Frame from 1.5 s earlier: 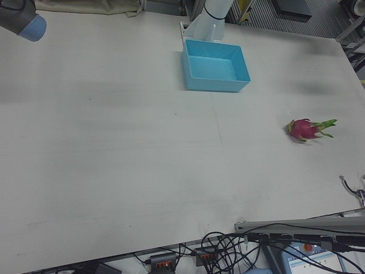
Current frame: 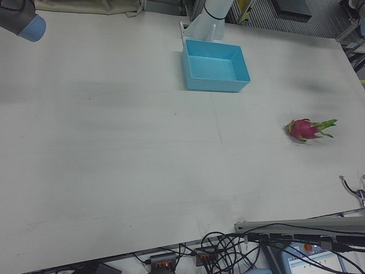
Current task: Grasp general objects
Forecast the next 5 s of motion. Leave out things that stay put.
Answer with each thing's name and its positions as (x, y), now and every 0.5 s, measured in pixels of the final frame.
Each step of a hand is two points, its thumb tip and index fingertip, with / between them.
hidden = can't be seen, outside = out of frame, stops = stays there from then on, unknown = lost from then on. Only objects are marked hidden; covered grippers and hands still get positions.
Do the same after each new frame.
white five-fingered robot hand: outside (318, 87)/(328, 121) (317, 89)/(328, 122) (316, 93)/(328, 124) (315, 96)/(328, 126) (307, 98)/(319, 127) (294, 99)/(303, 129) (293, 101)/(302, 131) (292, 103)/(302, 134) (291, 104)/(302, 136) (290, 105)/(302, 137)

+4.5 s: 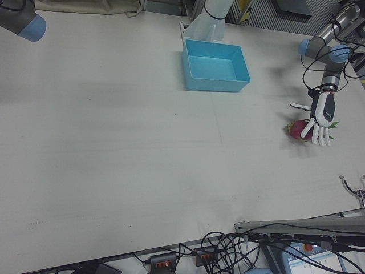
white five-fingered robot hand: (291, 104)/(302, 136) (290, 105)/(302, 137) (290, 106)/(303, 137) (289, 107)/(302, 138) (288, 108)/(301, 139) (287, 109)/(299, 140) (286, 110)/(298, 140) (287, 111)/(299, 139) stops

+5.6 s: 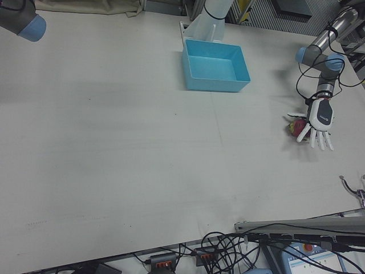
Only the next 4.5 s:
pink dragon fruit: (307, 127) (308, 125) (310, 123) (312, 121) (317, 110) (311, 87) (300, 60) (277, 59) (253, 62) (228, 65)
white five-fingered robot hand: (288, 114)/(298, 141) (292, 118)/(300, 136) (295, 122)/(301, 132) (301, 122)/(305, 129) (309, 111)/(312, 119) (304, 84)/(306, 93) (293, 52)/(294, 63) (274, 36)/(272, 54) (253, 22)/(247, 49) (232, 9)/(222, 44)

